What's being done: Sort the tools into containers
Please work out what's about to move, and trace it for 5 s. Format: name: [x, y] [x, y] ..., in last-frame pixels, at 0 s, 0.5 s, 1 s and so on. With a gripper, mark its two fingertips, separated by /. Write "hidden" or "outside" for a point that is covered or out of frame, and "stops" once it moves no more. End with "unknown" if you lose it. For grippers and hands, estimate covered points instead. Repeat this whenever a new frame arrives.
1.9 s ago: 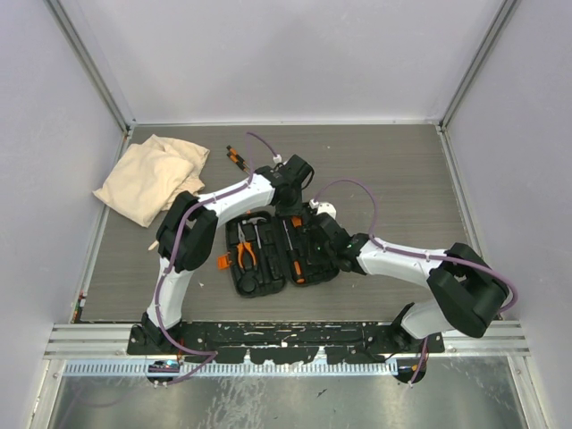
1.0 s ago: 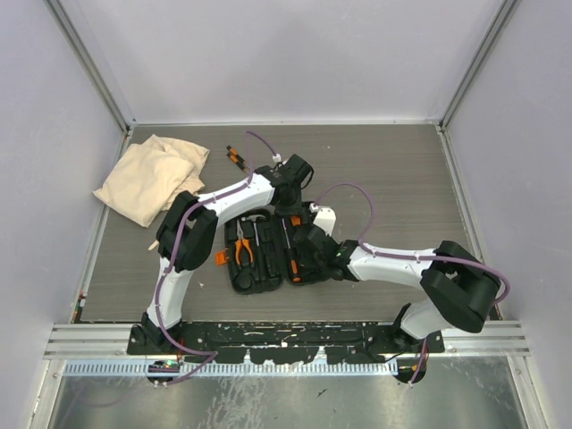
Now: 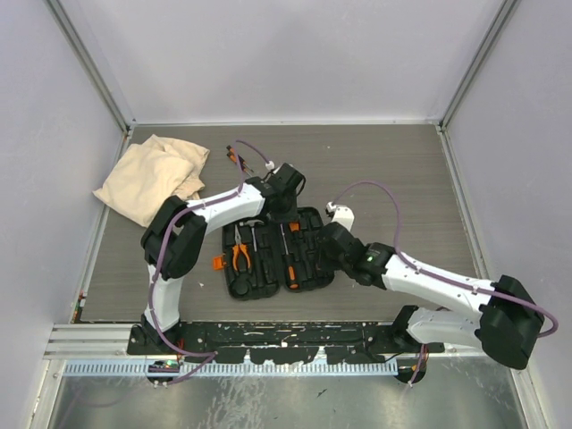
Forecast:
robot's left gripper: [290, 222]/[296, 222] [289, 219]/[297, 219] [289, 222]/[296, 222] [290, 224]/[296, 223] [290, 224]/[296, 224] [291, 224]/[296, 224] [291, 224]/[296, 223] [291, 224]/[296, 223] [291, 223]/[296, 223] [291, 218]/[302, 218] [256, 207]/[267, 207]
robot's right gripper: [317, 256]/[317, 256] [312, 258]/[313, 258] [308, 260]/[308, 260] [303, 265]/[303, 265] [302, 266]/[302, 266] [301, 266]/[301, 266] [301, 266]/[302, 266] [302, 268]/[302, 268] [300, 267]/[301, 267] [306, 262]/[311, 262] [324, 256]/[331, 257]

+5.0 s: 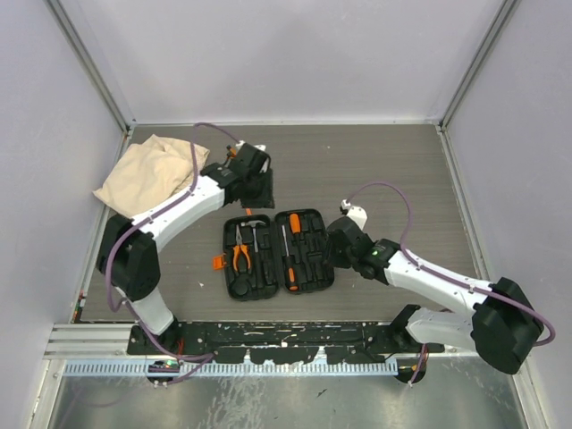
robot's left gripper: [262, 205]/[274, 205] [222, 221]/[233, 220] [214, 230]/[224, 229] [214, 237]/[220, 236] [208, 242]/[217, 241] [214, 203]/[227, 200] [228, 198]/[241, 195] [236, 199]/[248, 197] [243, 202]/[251, 200] [245, 201]/[247, 201] [246, 194]/[248, 194]
robot's right gripper: [324, 256]/[330, 256] [326, 258]/[334, 260] [328, 260]/[336, 261] [329, 256]/[335, 257] [328, 252]/[335, 253] [330, 245]/[338, 245] [332, 250]/[340, 250] [333, 257]/[341, 258] stops

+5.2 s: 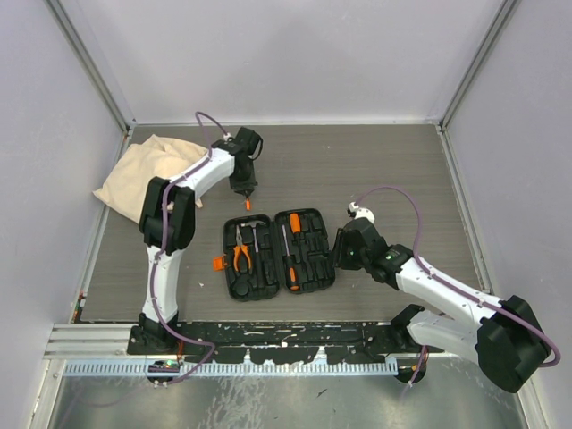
slim orange and silver utility knife: [246, 195] [244, 199] [242, 204] [242, 205] [241, 206] [240, 204] [243, 208] [250, 226] [257, 243] [267, 241] [268, 241]
robot's left gripper: [245, 193]/[248, 193] [242, 191]/[245, 190] [239, 200]/[249, 198] [239, 199]/[249, 199] [238, 204]/[246, 204] [240, 204]/[243, 204] [241, 193]/[244, 193] [241, 211]/[243, 211] [254, 247]/[257, 246] [267, 245]/[270, 244] [267, 244]/[269, 244]
robot's right gripper: [330, 258]/[338, 258] [329, 258]/[337, 259] [328, 260]/[336, 261] [328, 261]/[336, 261] [328, 261]/[335, 262] [327, 261]/[335, 262] [327, 261]/[335, 262] [326, 262]/[334, 263] [325, 260]/[333, 261] [317, 244]/[325, 247] [302, 235]/[310, 238]

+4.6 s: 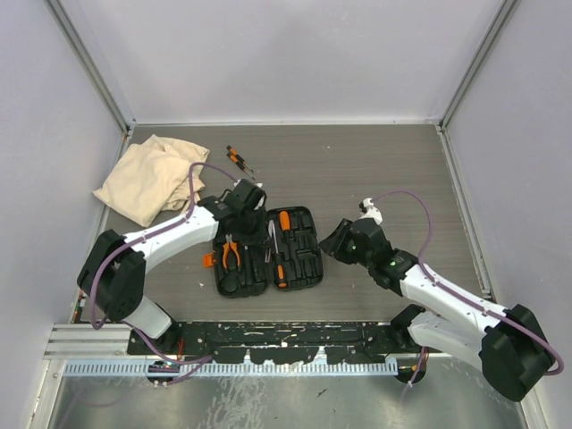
slim orange and silver utility knife: [269, 241] [268, 241] [272, 244] [275, 247] [279, 250] [282, 252] [282, 251] [280, 251] [275, 246] [276, 239] [284, 234]
robot's left gripper: [267, 244]/[270, 244] [267, 245]/[269, 244] [271, 248]/[274, 248] [276, 251]/[278, 251] [271, 251]/[281, 251] [275, 248]/[286, 252] [275, 253]/[280, 255] [273, 253]/[274, 253] [269, 249]/[270, 249] [268, 242]/[270, 242] [287, 241]/[288, 241]
robot's right gripper: [320, 244]/[328, 247] [295, 232]/[303, 236] [275, 226]/[282, 231] [273, 231]/[277, 234] [276, 235]/[277, 235] [280, 238]/[281, 238] [279, 236]/[279, 236] [278, 235]/[279, 236] [284, 227]/[291, 232] [296, 222]/[303, 226] [288, 217]/[295, 220]

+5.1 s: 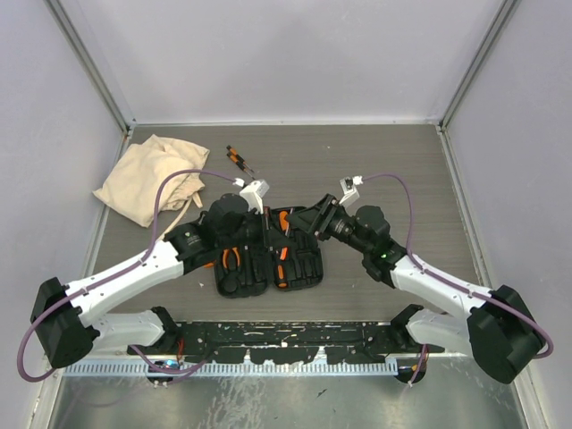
slim orange and silver utility knife: [287, 234] [290, 236] [283, 240] [267, 253] [259, 256] stops
robot's left gripper: [288, 241]/[289, 241] [284, 242]/[293, 243] [239, 223]/[256, 221] [200, 229]/[217, 223] [203, 236]/[219, 230] [204, 239]/[221, 233] [206, 239]/[221, 234] [232, 249]/[245, 246] [249, 252]/[256, 251] [254, 250]/[258, 250] [256, 251]/[259, 251]
robot's right gripper: [286, 217]/[293, 220] [285, 219]/[286, 220] [278, 222]/[281, 222] [254, 242]/[257, 241] [254, 240]/[257, 239] [251, 240]/[259, 239] [259, 235]/[267, 234] [292, 245]/[297, 245] [303, 253]/[307, 253] stops

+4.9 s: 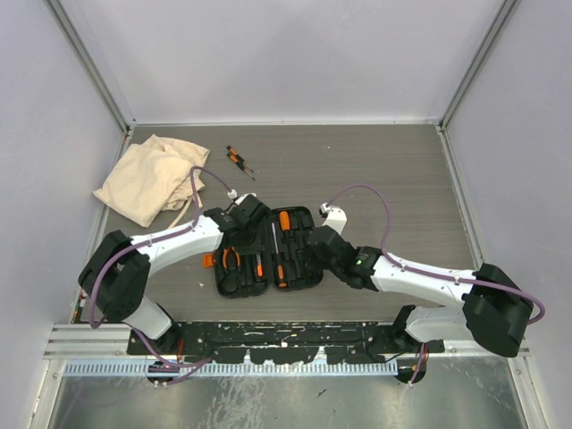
robot's left gripper: [256, 251]/[259, 251] [258, 251]/[260, 251] [259, 251]/[260, 251] [259, 251]/[260, 251] [263, 231]/[269, 231] [246, 215]/[253, 215] [243, 220]/[251, 219] [232, 183]/[242, 180] [233, 169]/[242, 165] [237, 171]/[245, 168] [239, 168]/[246, 165]
robot's right gripper: [304, 253]/[307, 253] [304, 253]/[307, 253] [303, 254]/[307, 254] [303, 254]/[307, 254] [304, 254]/[307, 254] [305, 252]/[308, 252] [307, 254]/[311, 254] [314, 256]/[317, 256] [318, 259]/[321, 259] [319, 260]/[322, 261] [324, 264]/[327, 264]

